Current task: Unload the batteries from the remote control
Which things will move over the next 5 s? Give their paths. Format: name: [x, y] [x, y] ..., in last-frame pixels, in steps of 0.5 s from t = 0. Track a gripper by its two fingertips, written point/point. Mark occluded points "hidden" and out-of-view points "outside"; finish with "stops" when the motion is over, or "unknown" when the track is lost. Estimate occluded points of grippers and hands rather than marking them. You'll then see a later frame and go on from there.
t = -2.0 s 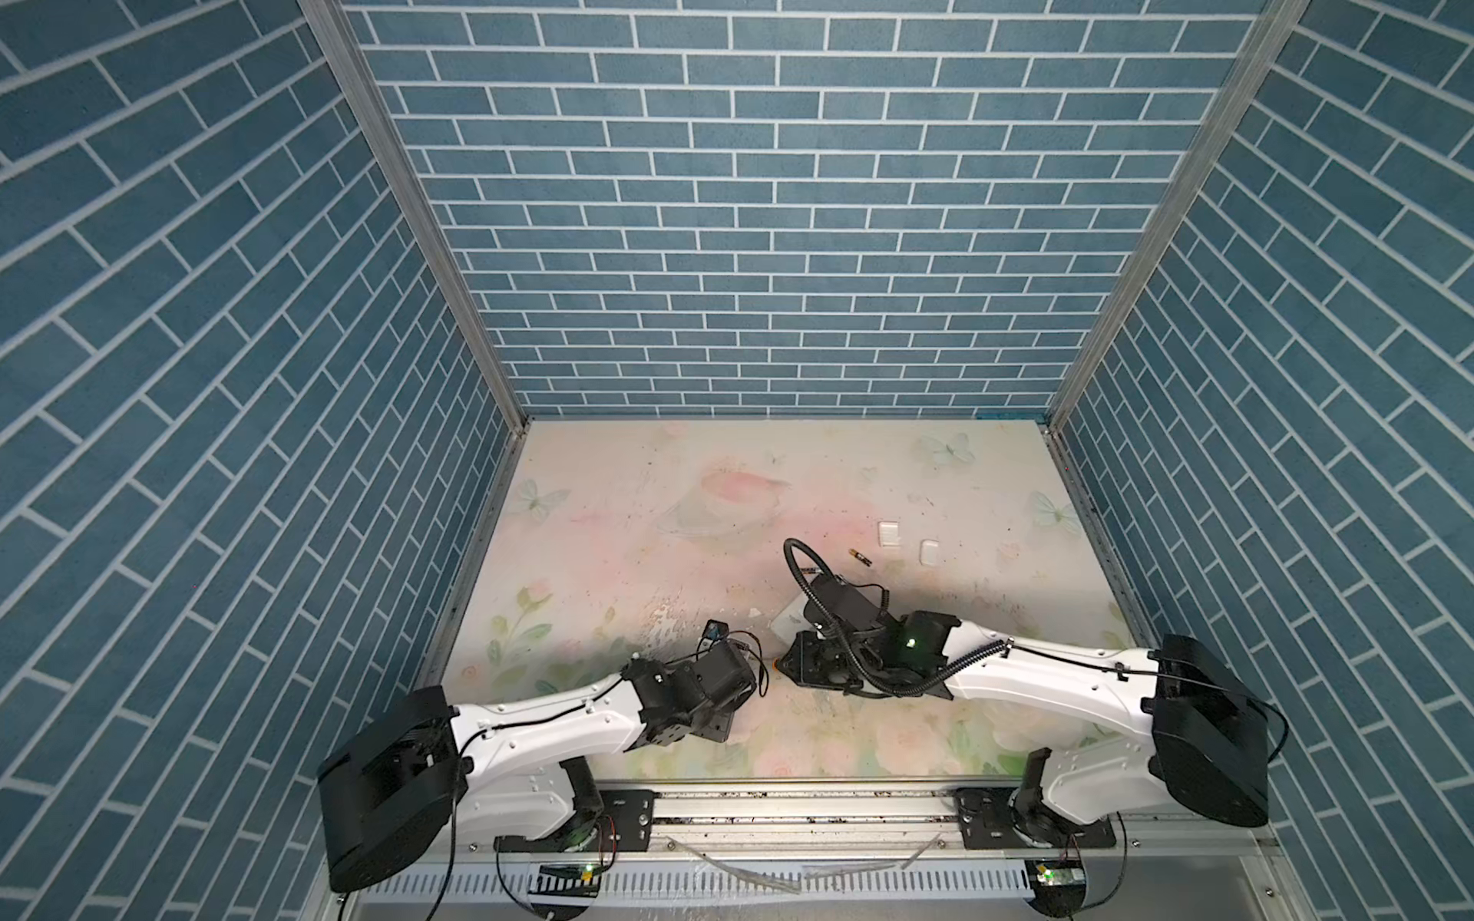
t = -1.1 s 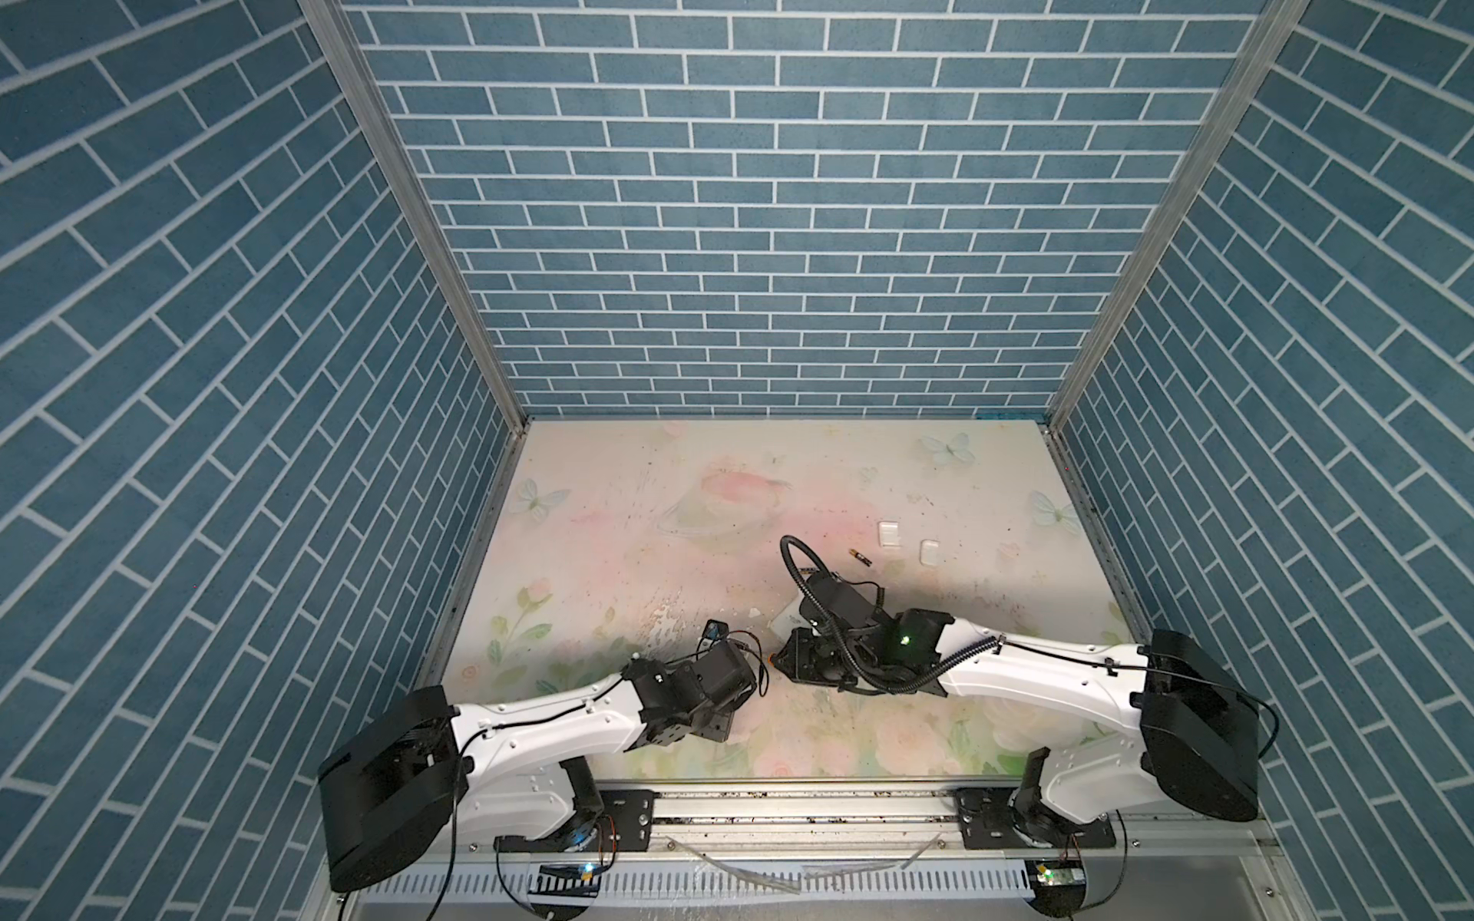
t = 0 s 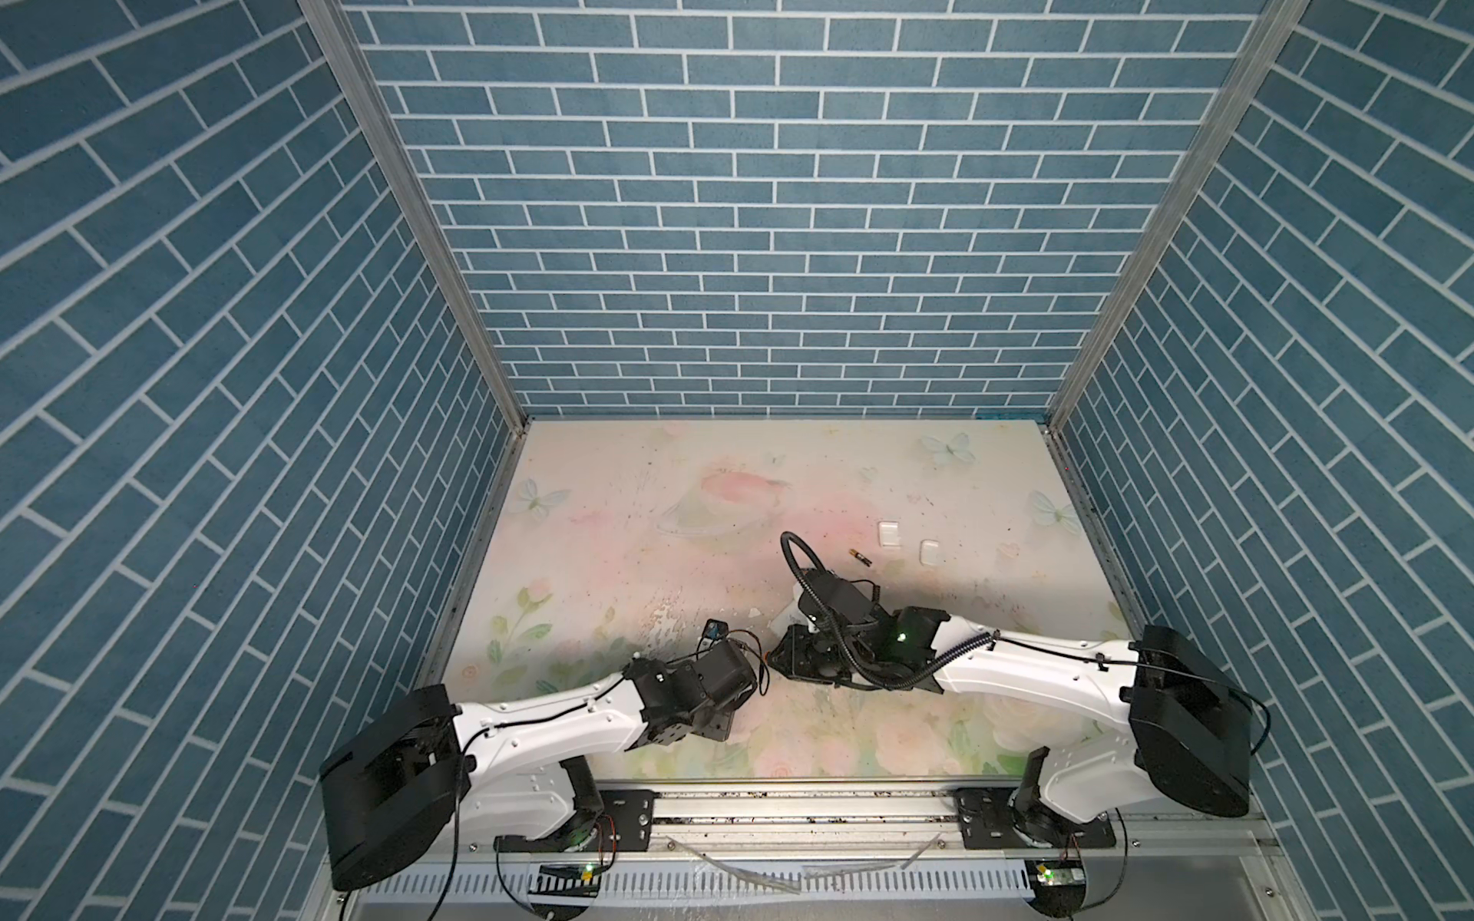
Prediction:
orange-handled screwdriver: [778, 661] [778, 654] [778, 652] [778, 649] [776, 640] [776, 638] [775, 639] [772, 642] [772, 640] [775, 633] [778, 623]
small black battery: hidden hidden hidden hidden hidden hidden hidden [744, 642] [743, 637] [741, 629] [744, 611]
robot's right gripper: [770, 660]/[782, 662] [768, 652]/[779, 653] [768, 650]/[779, 652] [768, 648]/[779, 650] [769, 640]/[779, 641] [771, 636]/[781, 637] [762, 642]/[772, 643] [761, 642]/[771, 644] [764, 644]/[774, 646] [767, 633]/[777, 635] [768, 621]/[777, 624]

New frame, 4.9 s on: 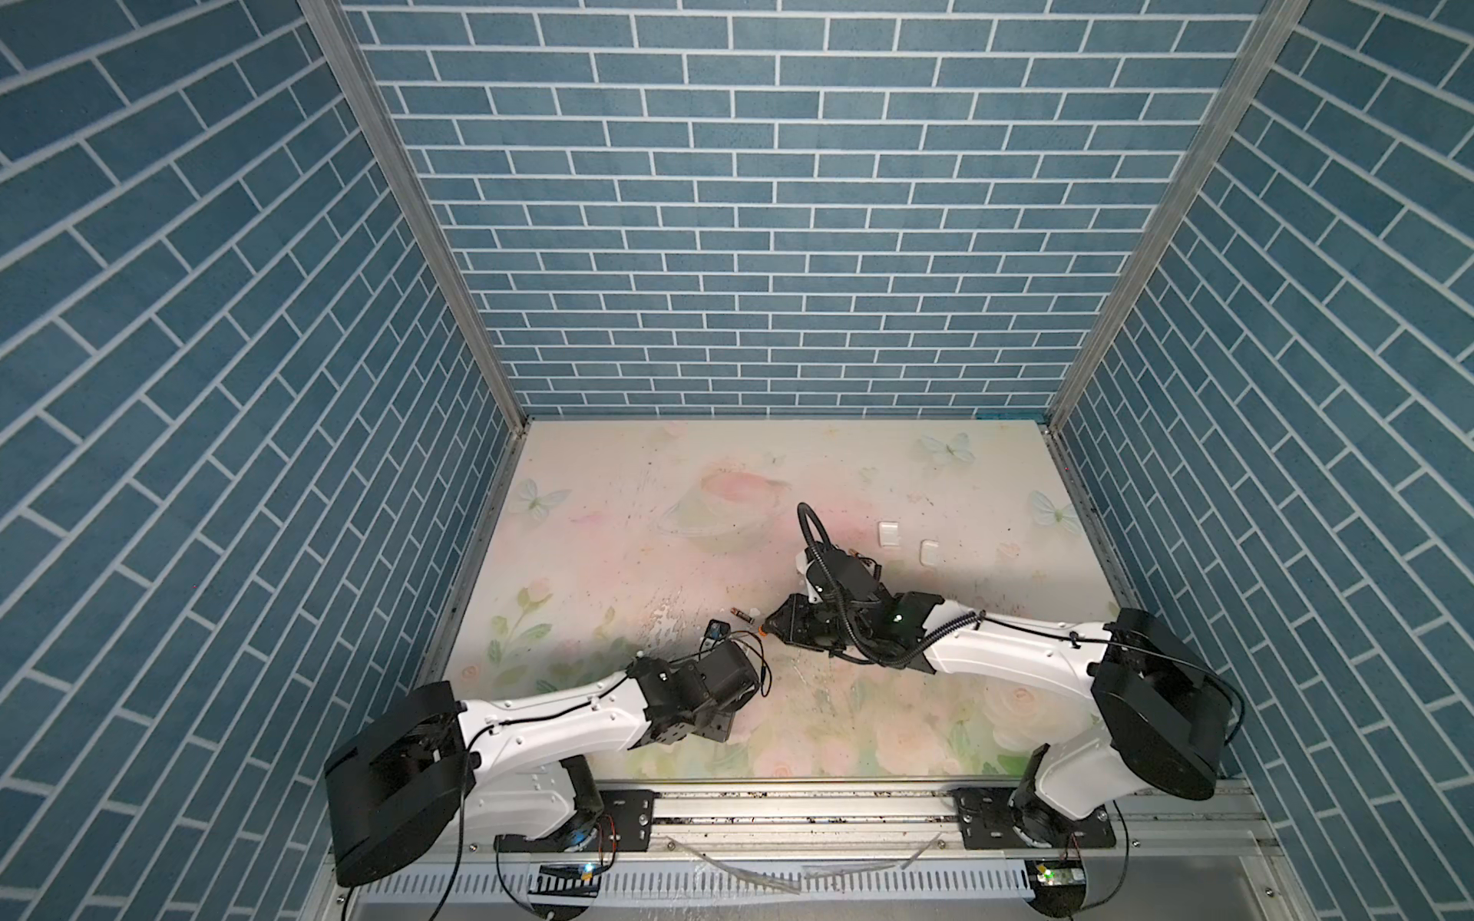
orange-handled screwdriver: [776, 626] [787, 612] [803, 606] [813, 619] [820, 632] [814, 644] [804, 632] stops
robot's left gripper: [697, 704]/[728, 714] [676, 707]/[726, 718] [652, 715]/[704, 716] [686, 687]/[734, 688] [688, 672]/[734, 674] [674, 668]/[724, 670] [671, 667]/[721, 669] [667, 658]/[717, 657] [678, 650]/[725, 649] [682, 647]/[723, 646] [688, 643]/[723, 642]
robot's right gripper: [768, 623]/[777, 625] [781, 606]/[790, 609] [794, 600]/[803, 602] [805, 613]/[813, 615] [811, 632]/[820, 633] [806, 639]/[815, 639] [800, 626]/[808, 626] [790, 617]/[798, 618] [798, 628]/[806, 630] stops

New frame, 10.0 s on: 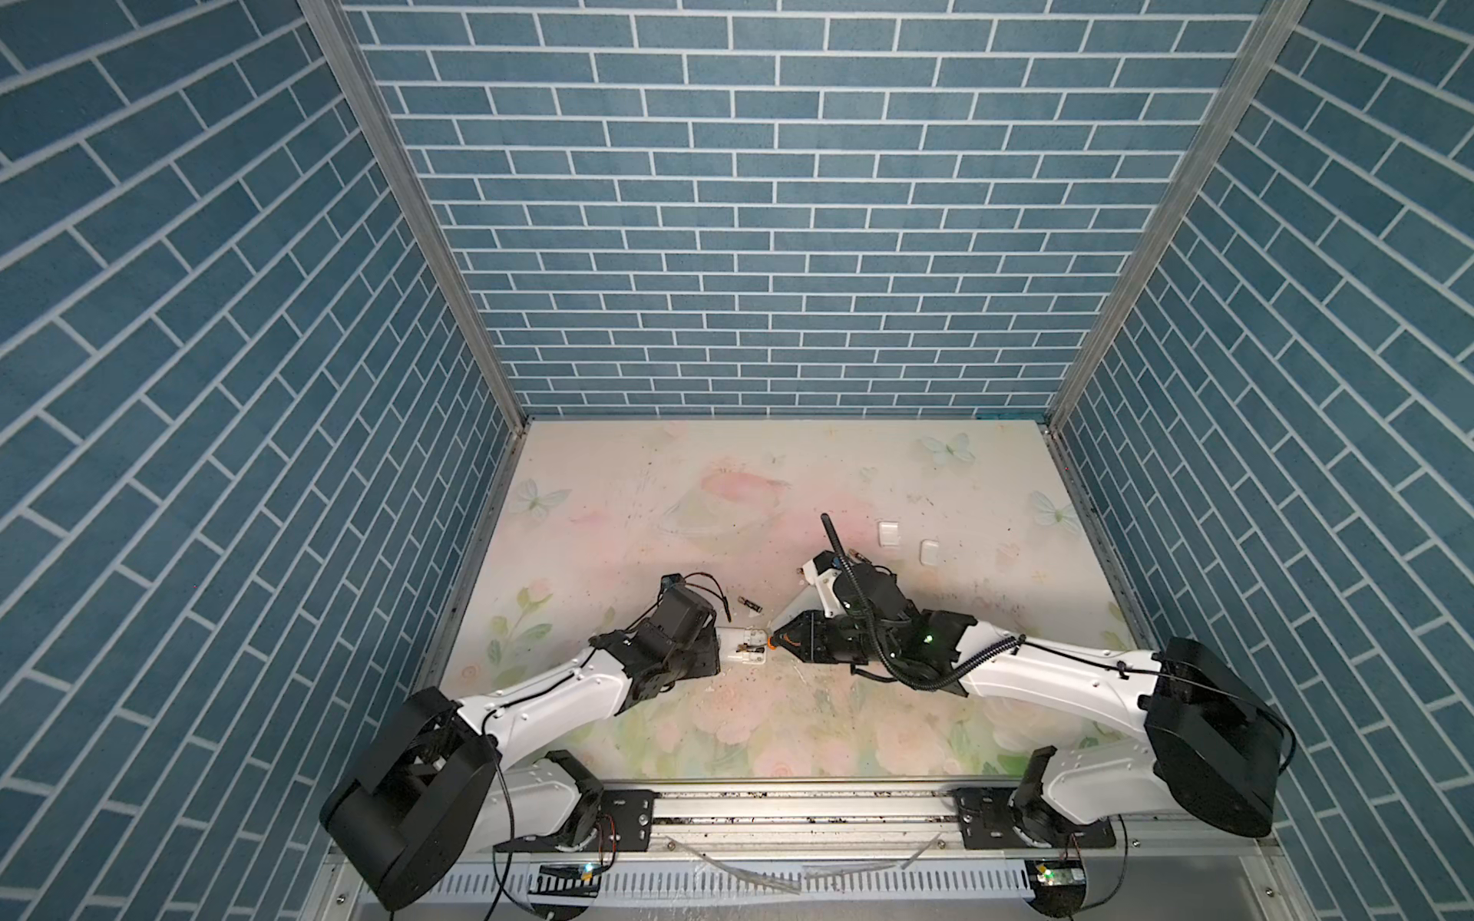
orange-handled screwdriver: [783, 640] [790, 642] [799, 652] [797, 652] [797, 652] [797, 649] [797, 649] [799, 640] [795, 634] [796, 624] [800, 612]
small black battery: [751, 649] [751, 649] [751, 649] [751, 649] [751, 649] [751, 649] [751, 649] [753, 642] [751, 639] [756, 621] [763, 608]

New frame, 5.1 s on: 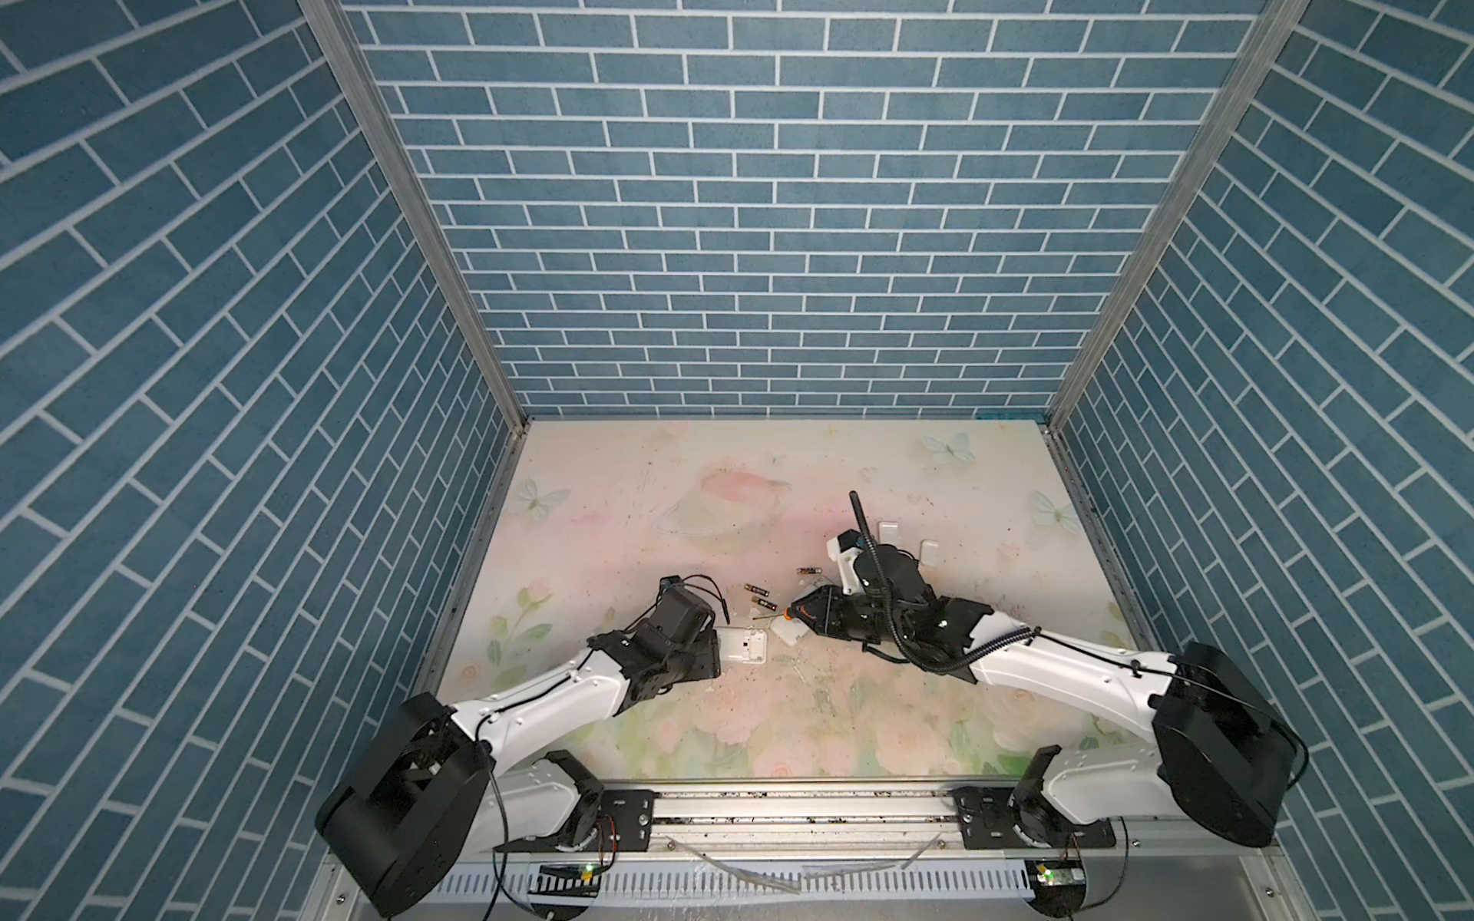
orange-handled screwdriver: [801, 610] [867, 574] [875, 566] [864, 560] [864, 562] [864, 571] [864, 583] [861, 592] stops
robot's left gripper: [680, 655]/[717, 651] [669, 636]/[719, 630] [654, 638]/[706, 632] [645, 643]/[698, 636] [644, 646]/[696, 639] [643, 648]/[695, 641] [642, 648]/[694, 640] [642, 650]/[694, 642] [638, 644]/[693, 637] [622, 636]/[682, 630] [567, 569]/[635, 561]
robot's right gripper: [793, 608]/[801, 610] [868, 559]/[876, 563] [865, 563]/[872, 566] [854, 559]/[861, 562] [854, 562]/[862, 566] [856, 572]/[867, 578] [855, 582]/[872, 592] [848, 589]/[876, 602] [853, 611]/[888, 619] [861, 611]/[901, 615] [900, 567]/[962, 570]

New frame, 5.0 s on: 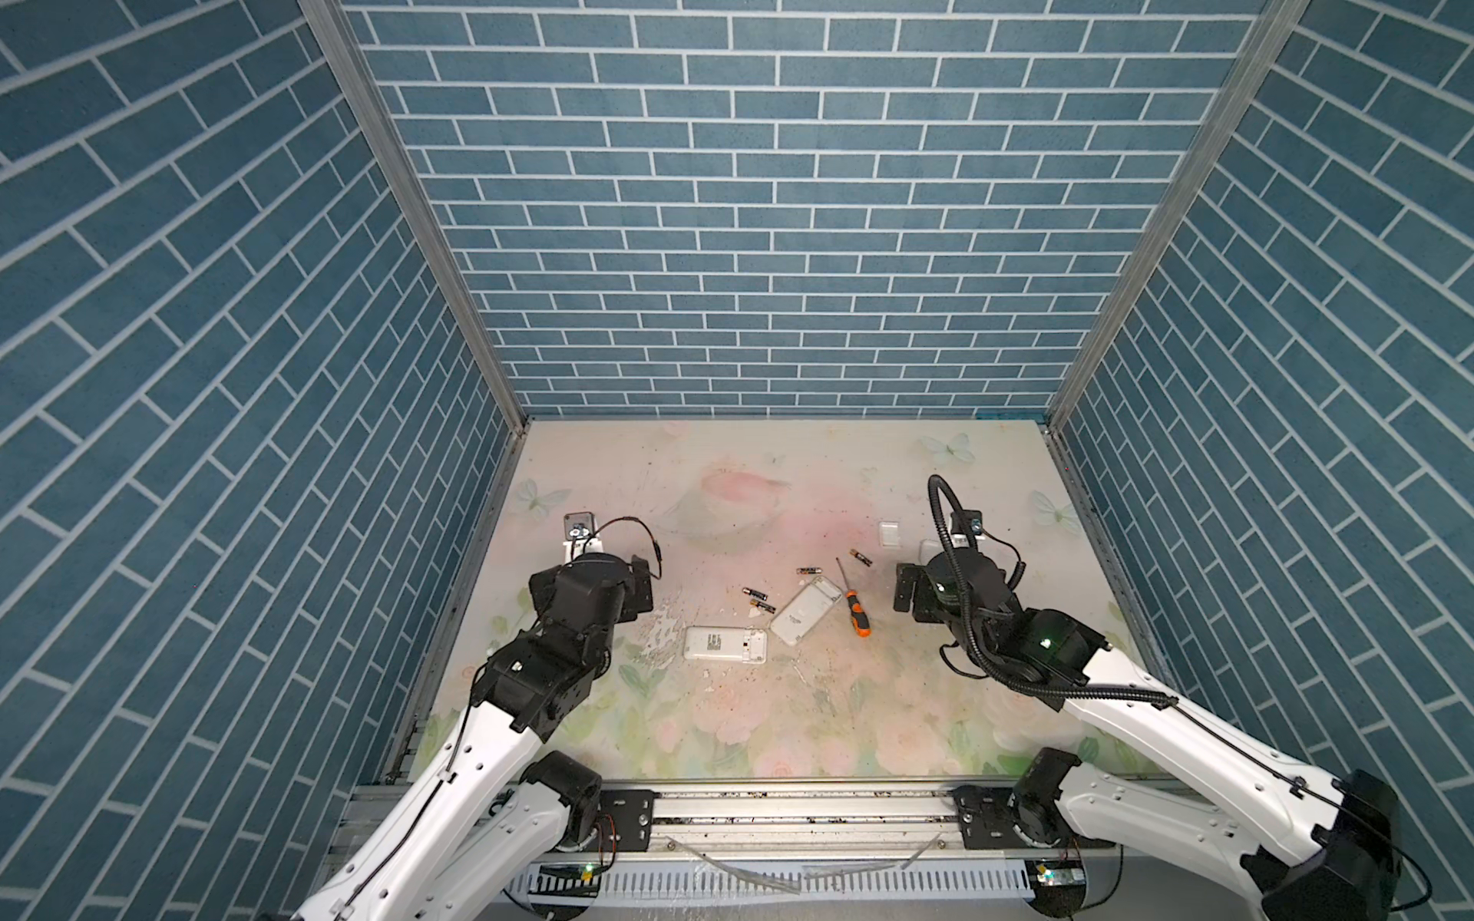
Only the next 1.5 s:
robot's left gripper: [567, 569]/[635, 561] [536, 569]/[597, 557] [550, 553]/[608, 545] [571, 549]/[627, 546]
robot's right gripper: [899, 567]/[962, 570] [972, 538]/[1042, 547] [989, 549]/[1051, 558] [1010, 541]/[1070, 557]

